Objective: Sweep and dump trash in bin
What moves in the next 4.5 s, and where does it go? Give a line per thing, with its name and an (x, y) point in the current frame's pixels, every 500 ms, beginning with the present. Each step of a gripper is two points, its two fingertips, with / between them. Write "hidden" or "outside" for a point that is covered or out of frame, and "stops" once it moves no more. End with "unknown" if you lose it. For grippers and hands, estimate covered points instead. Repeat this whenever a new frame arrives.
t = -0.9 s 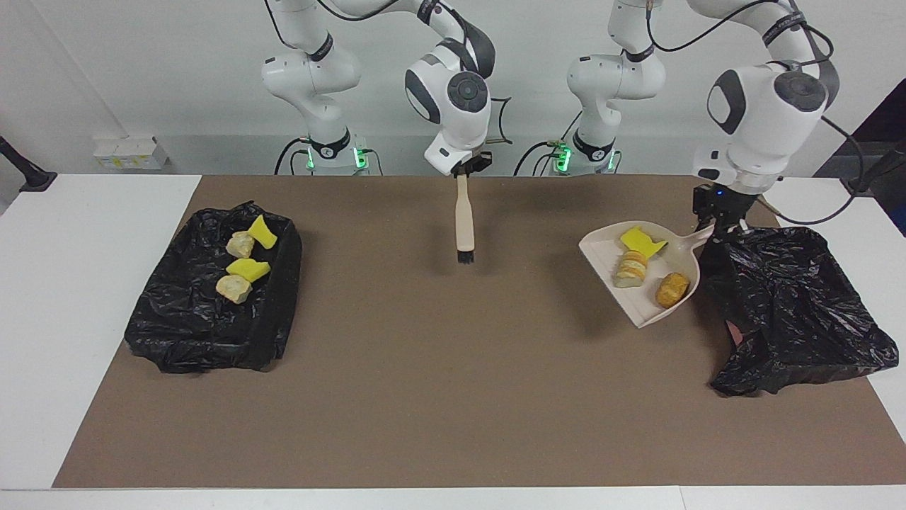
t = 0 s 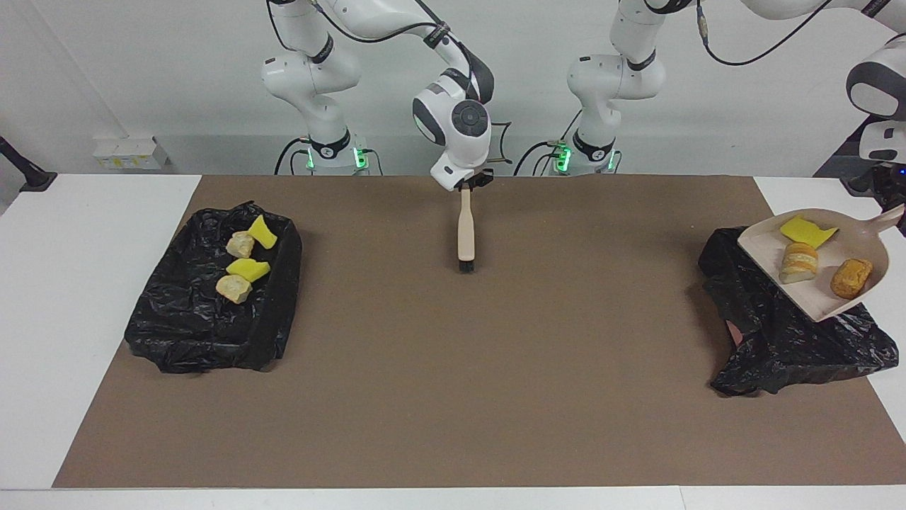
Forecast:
beige dustpan: (818, 261) (852, 262) (869, 255) (809, 271) (697, 302) (594, 334) (526, 359) (498, 370) stops
yellow sponge piece: (807, 231) (817, 241) (791, 259) stops
pale striped bread piece: (798, 264) (793, 275) (758, 272) stops
golden brown bread roll: (851, 278) (827, 278) (802, 333) (807, 339) stops
robot's left gripper: (887, 213)/(901, 223) outside outside (889, 205)/(904, 216) (738, 233)/(753, 241) (595, 271)/(610, 275) (503, 293)/(517, 294) (469, 311)/(488, 310) (475, 306)/(515, 304) (580, 259)/(627, 261)
robot's right gripper: (460, 190)/(469, 190) (461, 194)/(471, 194) (449, 201)/(482, 200) (393, 245)/(432, 246) (289, 249)/(334, 248) (206, 188)/(258, 184) (208, 182)/(260, 177) (201, 176)/(253, 173) (186, 170)/(239, 168) (186, 170)/(239, 168)

